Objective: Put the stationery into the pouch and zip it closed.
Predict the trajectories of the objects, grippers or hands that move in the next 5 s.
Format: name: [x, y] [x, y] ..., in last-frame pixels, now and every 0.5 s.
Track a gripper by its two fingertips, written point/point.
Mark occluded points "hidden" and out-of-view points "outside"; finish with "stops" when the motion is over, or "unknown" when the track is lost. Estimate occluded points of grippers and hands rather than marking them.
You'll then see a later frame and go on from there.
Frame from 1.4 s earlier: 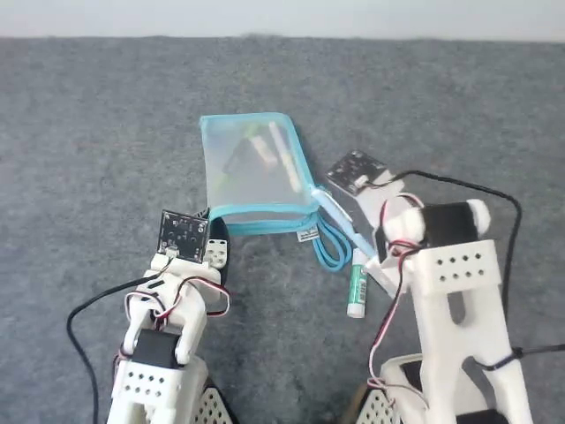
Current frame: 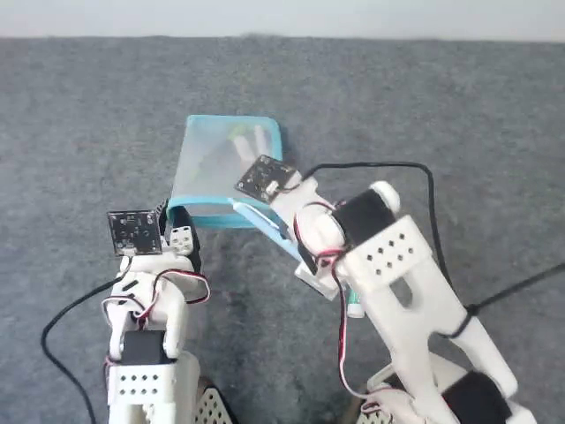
translucent pouch with blue trim: [230, 171] [237, 170] [244, 169] [255, 171] stops
light blue pen: [268, 232] [278, 235] [287, 238] [282, 219] [271, 193] hidden hidden hidden [283, 184] stops
left gripper: [168, 201]/[177, 206] [183, 201]/[191, 206] [198, 201]/[206, 207] [216, 205]/[224, 212] [224, 208]/[233, 216] stops
right gripper: [287, 243]/[294, 237] [293, 243]/[300, 236] [299, 243]/[306, 236] [295, 228]/[302, 222] [284, 205]/[291, 200] [277, 196]/[287, 189] [273, 195]/[288, 185] [268, 194]/[289, 181] [310, 220]/[328, 205] [320, 245]/[340, 231] [315, 248]/[336, 236]

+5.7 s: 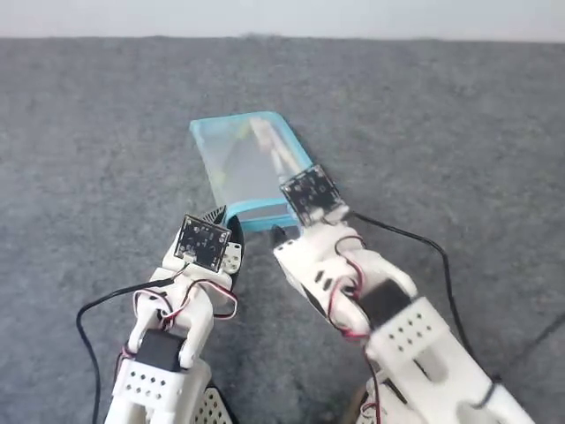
light blue pen: [283, 184] [285, 183] [284, 181] [275, 183] [265, 187] [260, 184] [258, 179] [256, 176] [254, 174] stops
right gripper: [275, 226]/[298, 215] [281, 211]/[301, 203] [278, 207]/[298, 200] [278, 204]/[291, 198] [270, 207]/[282, 201] [266, 207]/[279, 199] [263, 205]/[278, 195] [288, 224]/[305, 214] [321, 248]/[338, 239] [353, 271]/[372, 263] [352, 271]/[372, 263]

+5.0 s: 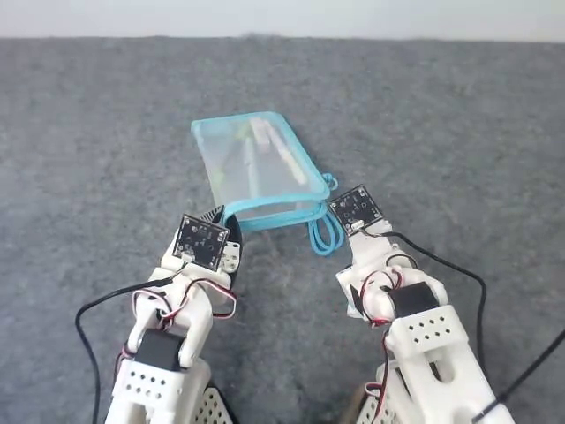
right gripper: [352, 271]/[372, 263] [354, 269]/[374, 261] [356, 266]/[376, 259] [357, 266]/[377, 259] [353, 276]/[373, 268] [352, 277]/[372, 268] [351, 281]/[370, 272] [352, 284]/[369, 276] [353, 285]/[369, 279] [357, 284]/[370, 278] [368, 271]/[381, 266]

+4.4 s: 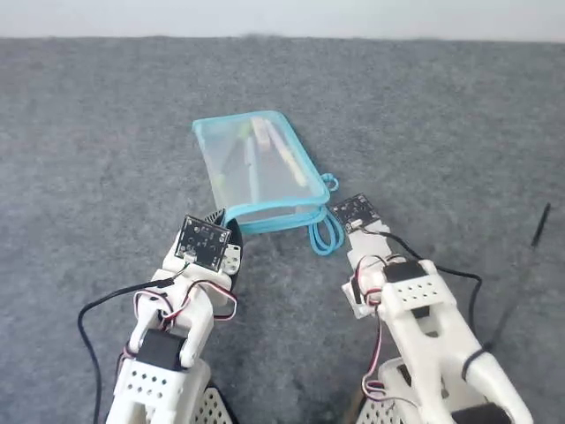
green and white glue stick: hidden hidden hidden hidden [390, 234] [390, 226] [390, 224] [387, 224] [398, 221] [350, 250] [304, 259]
right gripper: [355, 286]/[368, 281] [366, 273]/[379, 269] [377, 260]/[390, 257] [388, 247]/[401, 245] [387, 242]/[400, 238] [389, 239]/[401, 234] [388, 235]/[400, 230] [386, 236]/[399, 231] [398, 237]/[411, 231] [361, 269]/[371, 260] [316, 276]/[325, 266]

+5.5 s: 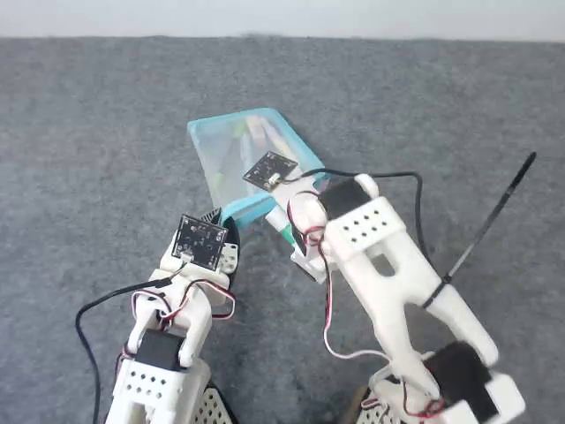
translucent pouch with blue trim: [254, 165] [256, 170] [256, 171] [256, 171] [249, 170] [238, 167] [230, 166] [234, 168] [238, 170] [246, 173] [250, 174]
light blue pen: [251, 166] [252, 170] [252, 170] [252, 170] [246, 169] [234, 168] [226, 167] [229, 169] [232, 171] [239, 172] [244, 173]
green and white glue stick: [290, 234] [296, 238] [296, 243] [290, 234] [279, 209] [267, 180] [257, 156] [256, 156] [255, 155] [260, 156] [265, 157]
left gripper: [221, 208]/[230, 216] [224, 210]/[232, 218] [224, 210]/[233, 219] [224, 210]/[233, 219] [223, 210]/[232, 219] [221, 210]/[231, 218] [218, 211]/[228, 218] [211, 213]/[223, 219] [204, 215]/[218, 220] [211, 214]/[223, 221] [217, 211]/[226, 220]
right gripper: [294, 248]/[305, 239] [300, 252]/[311, 242] [299, 254]/[310, 245] [292, 243]/[303, 234] [283, 221]/[294, 212] [274, 198]/[288, 189] [275, 184]/[290, 176] [313, 209]/[329, 202] [350, 235]/[368, 229] [365, 244]/[384, 239] [344, 241]/[361, 234]

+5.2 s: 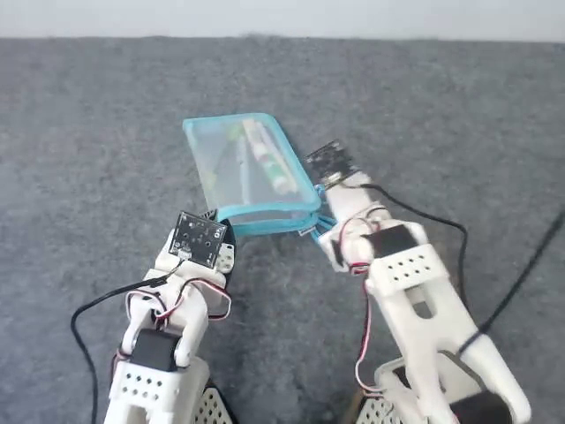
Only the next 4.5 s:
green and white glue stick: [266, 156] [266, 156] [266, 156] [266, 156] [266, 156] [267, 156] [266, 156] [263, 155] [257, 154] [254, 153]
right gripper: [329, 239]/[346, 231] [305, 242]/[318, 233] [331, 237]/[338, 233] [365, 256]/[372, 253] [382, 268]/[392, 262] [374, 266]/[388, 256] [335, 241]/[350, 232] [309, 223]/[323, 215] [307, 222]/[318, 215] [308, 218]/[315, 214]

